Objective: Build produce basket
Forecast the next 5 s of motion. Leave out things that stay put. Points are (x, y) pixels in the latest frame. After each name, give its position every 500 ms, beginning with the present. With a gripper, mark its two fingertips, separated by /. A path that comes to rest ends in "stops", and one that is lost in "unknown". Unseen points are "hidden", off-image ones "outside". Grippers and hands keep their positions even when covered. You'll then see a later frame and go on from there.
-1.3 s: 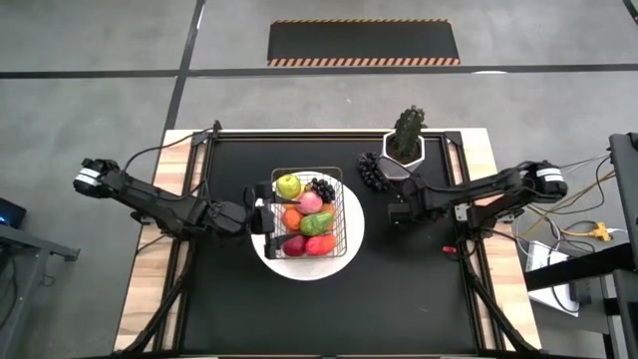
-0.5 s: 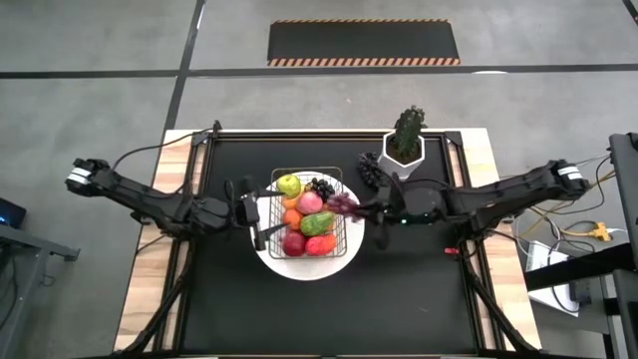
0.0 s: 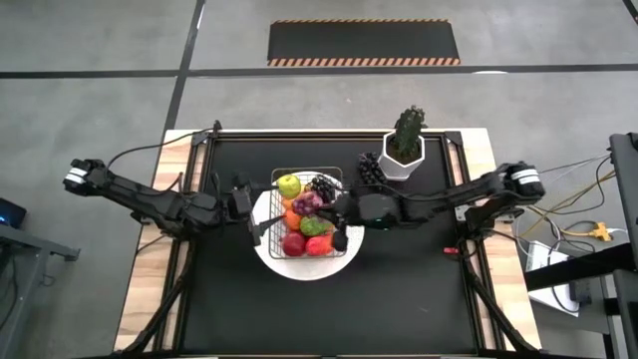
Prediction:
red grape bunch: (308, 204) (302, 210) (297, 217) (292, 221) stops
right gripper: (313, 204)/(312, 212) (332, 193)/(327, 206) (350, 181)/(343, 200) (366, 171)/(356, 194) (370, 169)/(363, 192) (374, 168)/(368, 191) (378, 167)/(372, 189) (380, 167)/(373, 189) (379, 167)/(372, 188) stops

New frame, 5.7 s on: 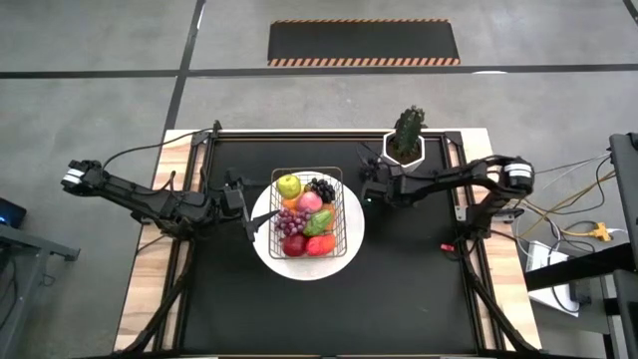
black grape bunch: (375, 175) hidden hidden (399, 228) (394, 221) (373, 206) (341, 209) (317, 234) (320, 231) (323, 236) (323, 236)
left gripper: (271, 184)/(279, 210) (271, 184)/(279, 210) (271, 184)/(279, 210) (271, 184)/(279, 210) (271, 184)/(279, 210) (271, 184)/(279, 210) (271, 184)/(279, 210) (271, 184)/(279, 210) (271, 184)/(279, 210) (271, 191)/(276, 218) (269, 206)/(268, 230)
right gripper: (377, 174)/(371, 182) (386, 202)/(383, 211) (392, 214)/(389, 223) (396, 219)/(393, 228) (389, 213)/(386, 222) (367, 199)/(365, 208) (339, 202)/(339, 211) (316, 226)/(318, 235) (316, 218)/(321, 231) (324, 214)/(330, 236) (345, 214)/(349, 238)

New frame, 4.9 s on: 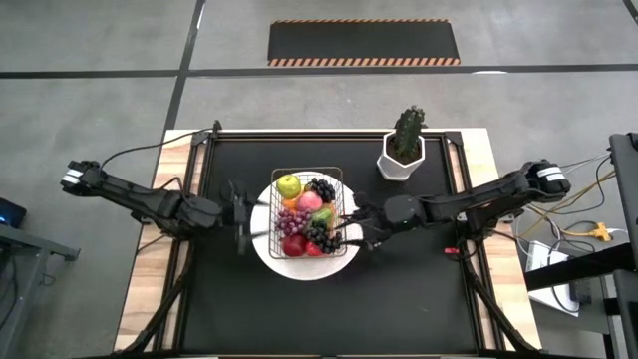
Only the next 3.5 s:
left gripper: (271, 204)/(271, 232) (258, 210)/(257, 222) (246, 212)/(246, 214) (247, 213)/(247, 215) (253, 216)/(253, 218) (255, 219)/(255, 221) stops
right gripper: (337, 217)/(341, 242) (377, 201)/(381, 219) (396, 195)/(402, 206) (412, 191)/(413, 196) (410, 194)/(410, 197) stops

